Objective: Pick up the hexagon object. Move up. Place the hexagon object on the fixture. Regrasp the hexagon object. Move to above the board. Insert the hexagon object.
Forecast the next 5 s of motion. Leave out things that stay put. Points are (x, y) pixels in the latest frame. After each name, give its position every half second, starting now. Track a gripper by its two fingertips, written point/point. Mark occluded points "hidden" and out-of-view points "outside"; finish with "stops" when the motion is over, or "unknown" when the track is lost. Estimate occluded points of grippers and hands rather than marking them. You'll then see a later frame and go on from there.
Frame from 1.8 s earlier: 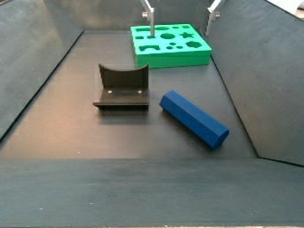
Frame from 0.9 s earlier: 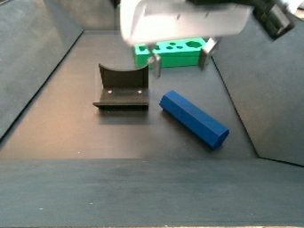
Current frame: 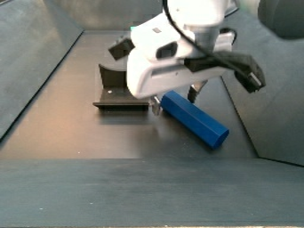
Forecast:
blue hexagonal prism: (194, 119) (194, 119) (195, 120) (198, 118) (200, 113) (206, 95) (212, 70) (206, 42) (179, 22) (152, 13) (138, 11)
gripper: (158, 113)/(188, 102) (160, 120)/(188, 109) (171, 116)/(184, 110) (172, 116)/(185, 110) (174, 108)/(188, 103) (175, 92)/(190, 87) (178, 71)/(194, 67) (181, 45)/(199, 42) (156, 24)/(174, 25) (141, 18)/(159, 21) (130, 17)/(148, 20)

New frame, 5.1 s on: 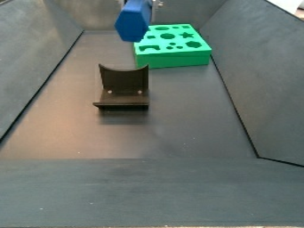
blue hexagonal prism: (136, 10) (127, 19) (123, 25) (126, 29) (127, 39) (127, 60) (125, 69) stops
gripper: (129, 17)/(146, 20) (113, 17)/(130, 19) (114, 16)/(132, 16) (116, 13)/(133, 13) (117, 23)/(134, 22) (119, 49)/(134, 49) (109, 54)/(142, 54) (105, 29)/(140, 29) (100, 3)/(137, 2) outside outside

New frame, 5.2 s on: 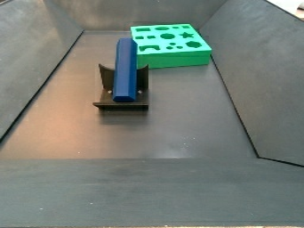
gripper: outside outside outside outside outside outside outside outside outside outside (107, 6)/(147, 3)

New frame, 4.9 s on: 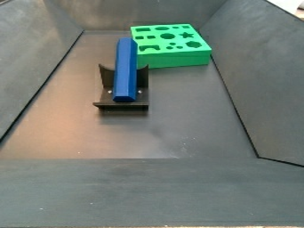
blue hexagonal prism: (125, 69) (125, 69) (125, 69) (125, 63) (123, 43) (122, 19) (122, 1) hidden hidden hidden hidden
gripper: (106, 0)/outside (108, 31)/(145, 28) (109, 53)/(143, 49) (117, 59)/(132, 57) (116, 34)/(132, 33) (115, 7)/(132, 7) outside outside outside outside outside

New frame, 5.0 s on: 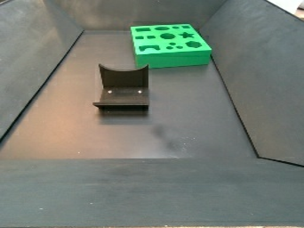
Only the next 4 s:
blue hexagonal prism: hidden hidden hidden (177, 0) (184, 1) (190, 7) (195, 17) (197, 22) (198, 26)
gripper: outside outside outside outside outside outside outside (194, 7)/(206, 8) (193, 13)/(205, 15)

